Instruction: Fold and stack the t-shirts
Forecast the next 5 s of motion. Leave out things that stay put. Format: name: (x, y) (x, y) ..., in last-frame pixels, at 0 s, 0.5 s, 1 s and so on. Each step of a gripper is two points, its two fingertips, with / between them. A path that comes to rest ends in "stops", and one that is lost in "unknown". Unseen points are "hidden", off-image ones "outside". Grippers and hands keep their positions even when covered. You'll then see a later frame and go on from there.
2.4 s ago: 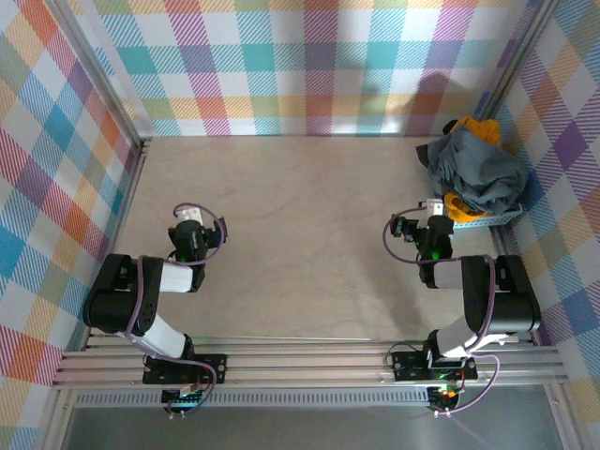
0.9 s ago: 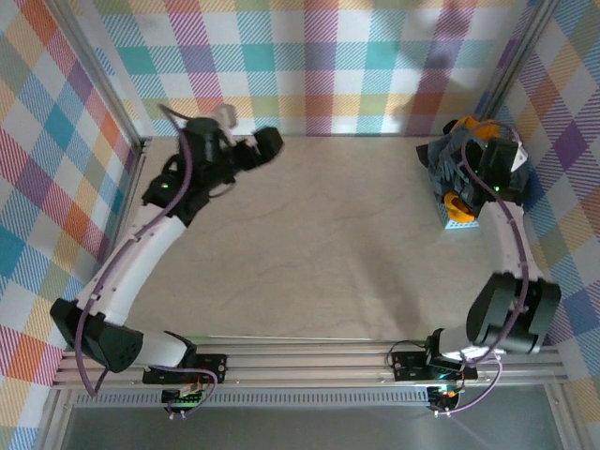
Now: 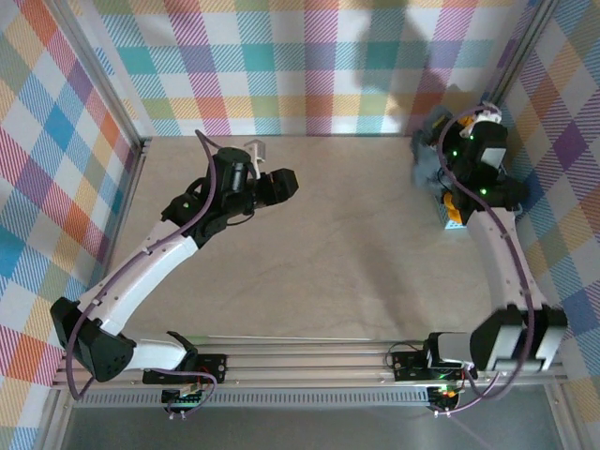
grey-blue t-shirt: (454, 154) (327, 203) (294, 228) (301, 227) (297, 228) (281, 238) (264, 252) (260, 253) (262, 247) (268, 237) (275, 231)
robot's left gripper: (277, 185)/(295, 180) (223, 209)/(244, 200) (251, 259)/(275, 252) (311, 278)/(338, 267) (315, 264)/(315, 263) (234, 257)/(235, 257) (199, 269)/(199, 269) (181, 264)/(181, 264) (179, 236)/(180, 236) (173, 229)/(194, 207) (208, 286)/(225, 272)
robot's right gripper: (444, 121)/(445, 122) (320, 171)/(324, 172) (326, 212)/(350, 216) (355, 225)/(375, 234) (360, 225)/(378, 235) (351, 243)/(369, 250) (329, 240)/(349, 245) (343, 225)/(353, 229) (369, 202)/(369, 202) (390, 223)/(390, 223) (388, 256)/(388, 256)

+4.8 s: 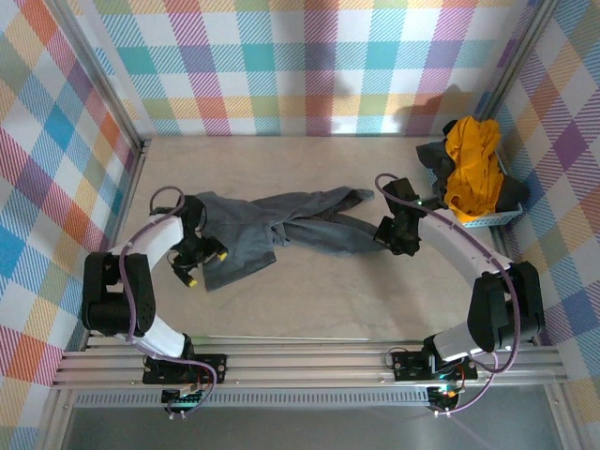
grey-blue t-shirt: (272, 231) (281, 232) (281, 233) (277, 234) (275, 233) (276, 217) (273, 178) (274, 141) (276, 105) (277, 103) (290, 152)
robot's left gripper: (196, 280)/(219, 260) (208, 263)/(208, 263) (166, 209)/(166, 209) (163, 199)/(163, 198) (171, 197)/(171, 197) (171, 155)/(171, 154) (121, 108)/(121, 108) (192, 71)/(192, 71) (153, 20)/(153, 20) (97, 44)/(97, 44) (117, 1)/(117, 1)
robot's right gripper: (388, 246)/(388, 246) (389, 264)/(395, 267) (365, 207)/(384, 217) (344, 197)/(353, 210) (342, 201)/(342, 202) (366, 139)/(366, 139) (405, 112)/(405, 112) (380, 67)/(380, 67) (432, 31)/(432, 31) (464, 52)/(464, 52) (452, 33)/(452, 33)

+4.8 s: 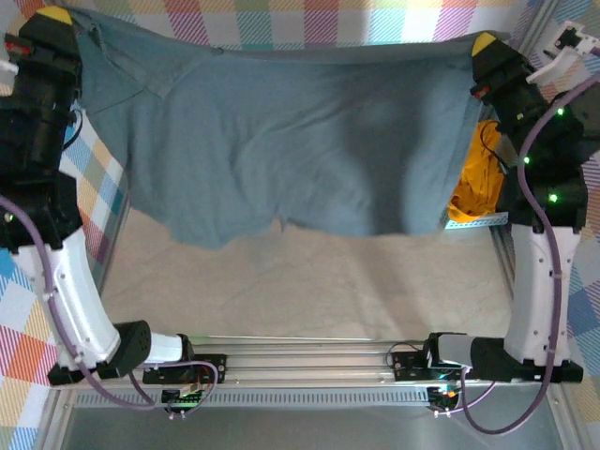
grey-blue t-shirt: (277, 134) (310, 178) (304, 199) (304, 199) (295, 201) stops
robot's left gripper: (62, 11)/(62, 11) (194, 89)/(198, 78) (226, 175)/(235, 161) (231, 226)/(237, 218) (200, 228)/(204, 222) (181, 208)/(190, 200) (224, 266)/(231, 257) (225, 266)/(225, 266) (197, 247)/(200, 244) (217, 279)/(227, 270) (242, 287)/(243, 286)
robot's right gripper: (482, 37)/(482, 37) (405, 79)/(414, 91) (382, 158)/(396, 171) (374, 205)/(386, 213) (376, 216)/(389, 224) (375, 219)/(389, 227) (386, 215)/(400, 223) (386, 224)/(401, 231) (386, 223)/(402, 230) (365, 224)/(383, 229) (282, 285)/(298, 284)

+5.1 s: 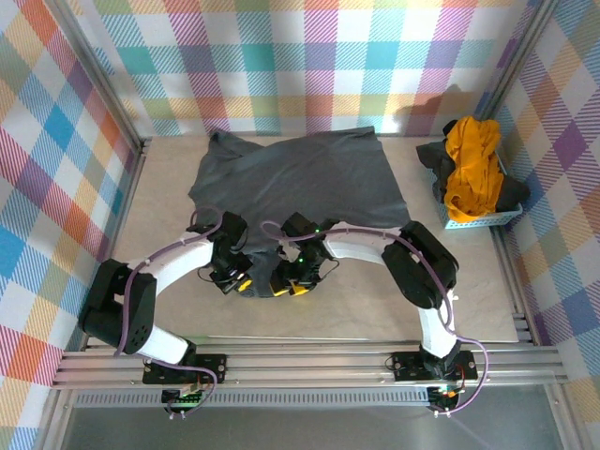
grey-blue t-shirt: (295, 202) (295, 202) (296, 203) (296, 203) (296, 203) (295, 206) (289, 213) (286, 216) (286, 217) (287, 223) (288, 216)
robot's left gripper: (245, 286)/(246, 286) (247, 282)/(248, 281) (254, 280)/(265, 272) (256, 297)/(265, 290) (278, 307)/(290, 301) (269, 314)/(269, 314) (216, 323)/(216, 323) (212, 326)/(212, 325) (212, 323)/(212, 323) (207, 315)/(207, 315) (220, 253)/(220, 253)
robot's right gripper: (276, 292)/(291, 292) (280, 282)/(280, 282) (313, 255)/(313, 255) (315, 257)/(315, 257) (328, 250)/(340, 255) (364, 239)/(377, 245) (408, 238)/(419, 247) (404, 260)/(413, 269) (408, 264)/(408, 264) (410, 269)/(410, 269) (400, 249)/(400, 249)

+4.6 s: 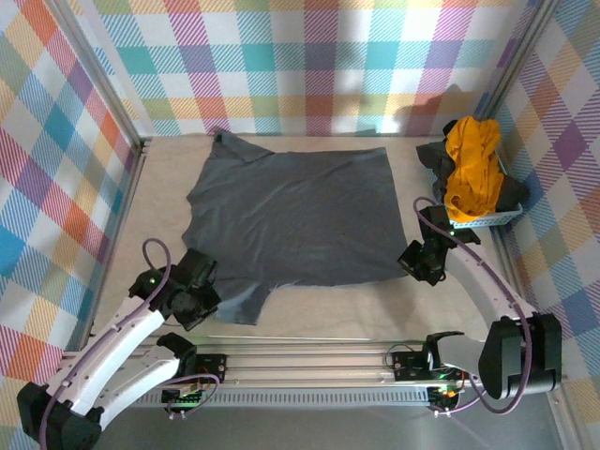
grey-blue t-shirt: (287, 224) (289, 214) (290, 204) (291, 201) stops
robot's left gripper: (209, 310)/(209, 310) (219, 246)/(219, 246) (213, 217)/(213, 217) (214, 203)/(214, 203) (216, 197)/(216, 197) (217, 191)/(217, 191) (204, 203)/(226, 186) (190, 269)/(206, 247) (199, 248)/(203, 242) (190, 252)/(193, 247) (184, 261)/(192, 246)
robot's right gripper: (410, 271)/(410, 271) (399, 242)/(399, 242) (398, 222)/(398, 222) (400, 219)/(400, 219) (400, 220)/(400, 220) (400, 217)/(400, 217) (395, 206)/(408, 217) (396, 244)/(412, 256) (401, 248)/(407, 254) (409, 244)/(410, 244) (408, 244)/(414, 249)

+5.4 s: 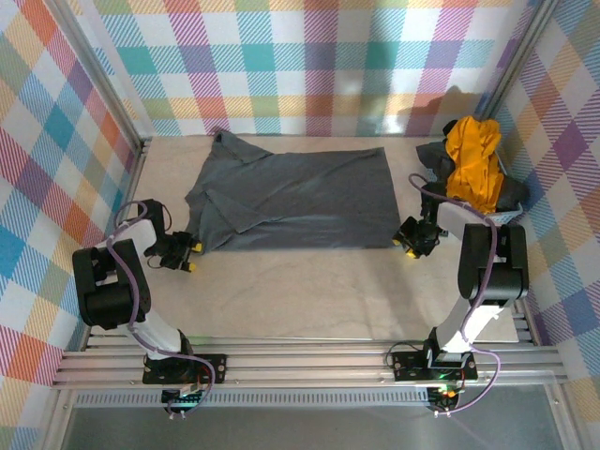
robot's left gripper: (194, 265)/(198, 252) (190, 243)/(190, 243) (188, 256)/(188, 256) (184, 263)/(185, 261) (183, 257)/(193, 237) (241, 249)/(249, 231) (240, 241)/(246, 229) (243, 234)/(243, 234) (268, 202)/(268, 202) (282, 201)/(282, 201) (274, 207)/(288, 201)
robot's right gripper: (398, 243)/(407, 251) (403, 243)/(403, 243) (410, 247)/(410, 248) (412, 256)/(412, 256) (407, 243)/(417, 251) (370, 242)/(382, 250) (370, 244)/(381, 251) stops

